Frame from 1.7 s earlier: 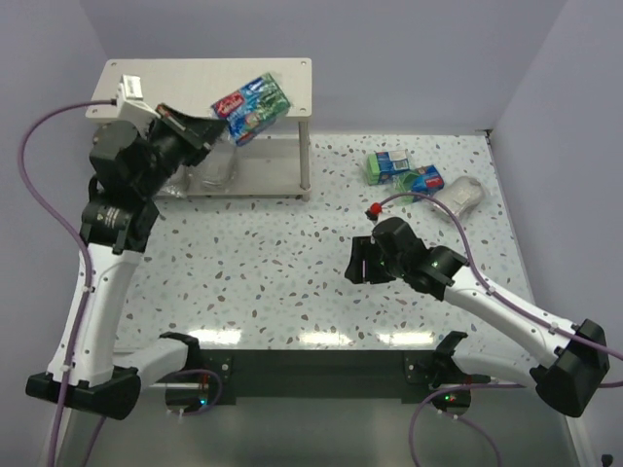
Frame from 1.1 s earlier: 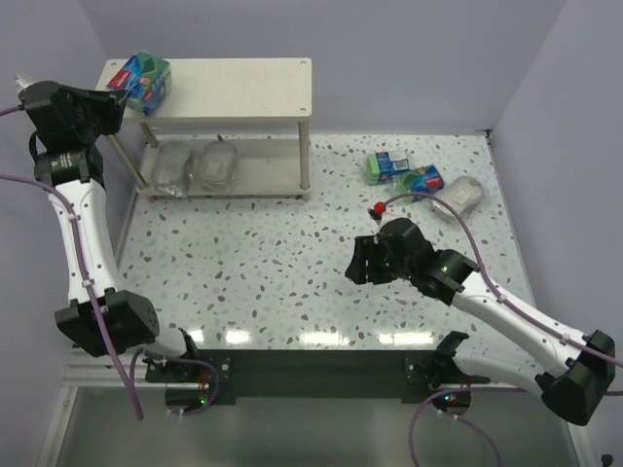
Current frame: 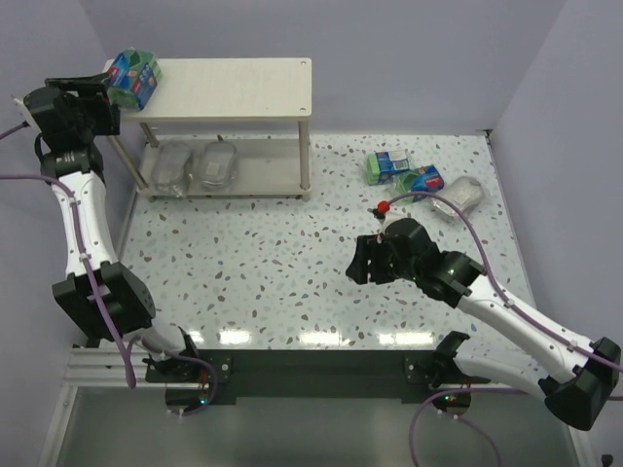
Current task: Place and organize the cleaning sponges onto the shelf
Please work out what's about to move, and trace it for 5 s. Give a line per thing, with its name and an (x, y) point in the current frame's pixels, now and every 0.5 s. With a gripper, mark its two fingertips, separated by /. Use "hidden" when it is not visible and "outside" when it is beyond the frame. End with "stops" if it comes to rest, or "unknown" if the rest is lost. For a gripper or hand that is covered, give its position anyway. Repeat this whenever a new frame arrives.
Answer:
green sponge pack with blue and red label: (420, 183) (420, 183) (420, 183) (417, 184) (413, 183) (391, 202) (340, 232) (307, 249) (306, 251) (313, 248) (298, 236)
robot's left gripper: (116, 104)/(108, 75) (142, 123)/(139, 94) (220, 204)/(237, 200) (241, 235)/(257, 236) (243, 247)/(259, 249) (254, 255)/(270, 255) (274, 261)/(293, 254) (275, 271)/(293, 258) (274, 260)/(293, 246) (293, 253)/(302, 248) (283, 243)/(289, 240)
robot's right gripper: (347, 271)/(366, 268) (350, 262)/(379, 260) (398, 198)/(421, 216) (411, 179)/(421, 199) (412, 187)/(412, 189) (396, 210)/(396, 211) (328, 255)/(329, 256) (295, 262)/(300, 267) (300, 275)/(313, 283) (321, 279)/(337, 285) (332, 284)/(349, 289)

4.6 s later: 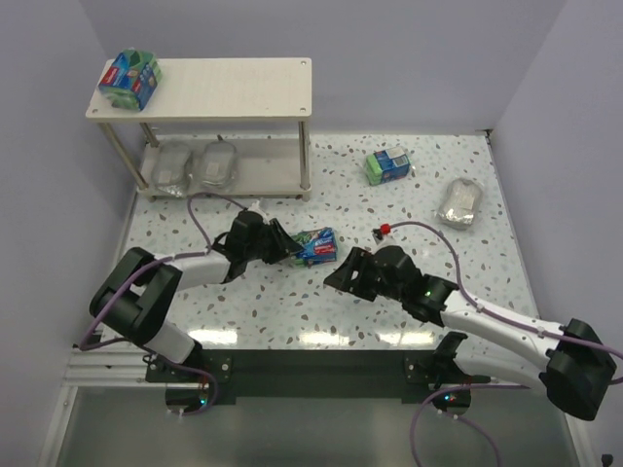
green sponge pack with blue and red label: (314, 247) (292, 233) (266, 170) (201, 86) (182, 69) (191, 78) stops
robot's left gripper: (295, 251)/(301, 248) (272, 237)/(277, 234) (240, 179)/(244, 176) (183, 100)/(184, 94) (169, 81)/(168, 74) (181, 93)/(180, 86) (183, 96)/(180, 59) (232, 164)/(245, 146) (279, 254)/(295, 253) (278, 264)/(294, 266) (276, 267)/(294, 268)
robot's right gripper: (325, 281)/(342, 286) (334, 285)/(351, 290) (342, 286)/(360, 290) (343, 282)/(361, 286) (349, 281)/(367, 284) (351, 283)/(370, 286) (349, 279)/(371, 283) (377, 235)/(405, 249) (449, 182)/(474, 201) (450, 189)/(471, 205) (374, 226)/(395, 239)

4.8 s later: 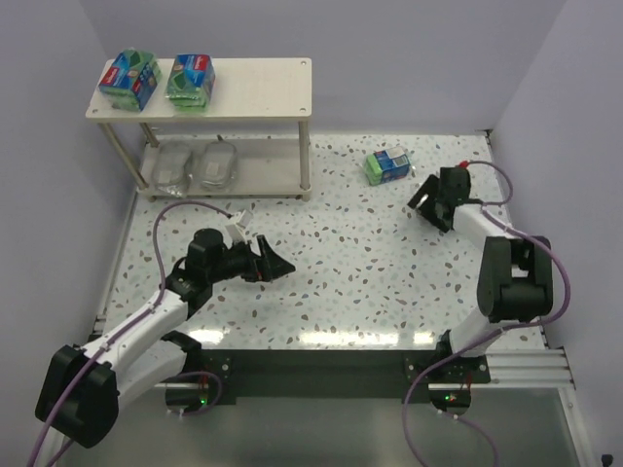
silver sponge in clear wrap: hidden (424, 244) (424, 243) (417, 245) (365, 256) (326, 257) (321, 255) stops
robot's left gripper: (276, 266)/(294, 267) (276, 267)/(294, 268) (276, 268)/(294, 268) (276, 269)/(294, 269) (273, 269)/(292, 268) (271, 272)/(290, 269) (283, 266)/(303, 260) (297, 254)/(317, 247) (287, 259)/(307, 252) (286, 269)/(308, 262) (291, 268)/(307, 262)
robot's right gripper: (412, 205)/(432, 220) (381, 220)/(404, 235) (439, 203)/(465, 220) (420, 226)/(440, 242) (363, 253)/(377, 270) (318, 252)/(330, 271) (327, 257)/(343, 275) (354, 263)/(378, 277) (376, 242)/(377, 242) (355, 239)/(355, 239) (341, 245)/(341, 245)

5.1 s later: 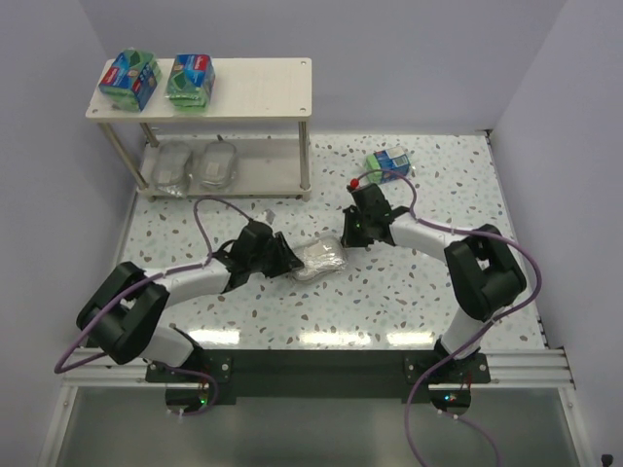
silver sponge in clear wrap: (319, 259) (299, 262) (270, 213) (265, 169) (269, 165) stops
green sponge pack with blue and white label: (387, 165) (387, 165) (387, 165) (387, 165) (387, 165) (387, 165) (387, 165) (387, 165) (387, 165) (387, 163) (374, 199)
robot's left gripper: (295, 267)/(302, 264) (279, 270)/(279, 270) (249, 235)/(249, 235) (254, 185)/(254, 185) (260, 180)/(261, 178) (260, 186)/(267, 162) (259, 211)/(270, 191) (269, 258)/(285, 251) (265, 271)/(283, 268) (260, 274)/(280, 271) (258, 267)/(279, 263)
robot's right gripper: (340, 245)/(340, 245) (334, 249)/(344, 250) (348, 246)/(367, 248) (355, 256)/(376, 257) (357, 255)/(382, 257) (358, 257)/(386, 260) (365, 242)/(396, 248) (383, 171)/(406, 190) (381, 159)/(392, 182) (391, 170)/(392, 171) (389, 200)/(389, 200)

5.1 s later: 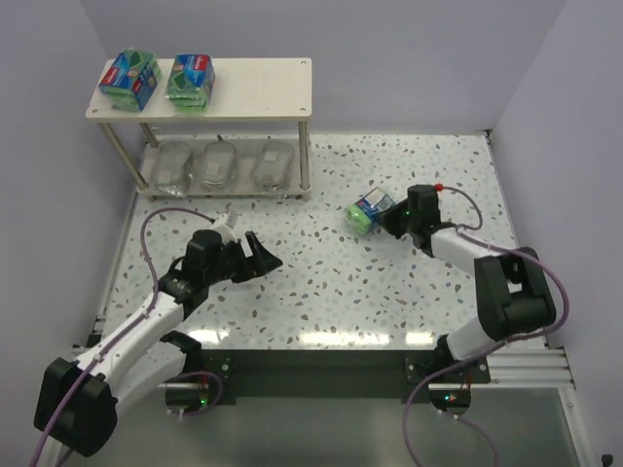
green sponge pack with blue and white label: (370, 210) (318, 258) (297, 263) (299, 262) (306, 260) (315, 254) (314, 152) (268, 57) (262, 72) (260, 81) (258, 81)
robot's left gripper: (260, 267)/(281, 262) (277, 265)/(296, 255) (278, 280)/(296, 266) (273, 273)/(289, 261) (283, 263)/(289, 260) (290, 254)/(290, 254) (283, 145)/(283, 145) (250, 68)/(250, 68) (252, 90)/(252, 90) (248, 91)/(249, 81) (240, 106)/(247, 68)
robot's right gripper: (374, 216)/(374, 217) (323, 268)/(323, 268) (299, 270)/(302, 272) (287, 285)/(295, 290) (308, 289)/(322, 292) (337, 285)/(354, 288) (371, 272)/(389, 277) (374, 272)/(392, 277) (377, 271)/(395, 276) stops

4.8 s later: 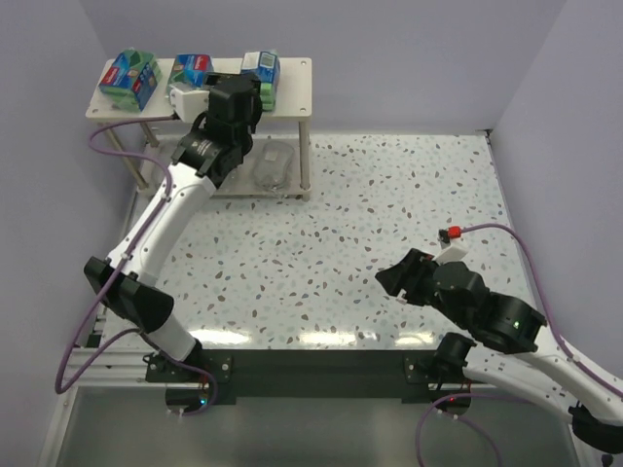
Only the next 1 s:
robot's left gripper: (248, 104)/(251, 73) (232, 109)/(248, 88) (226, 196)/(257, 195)

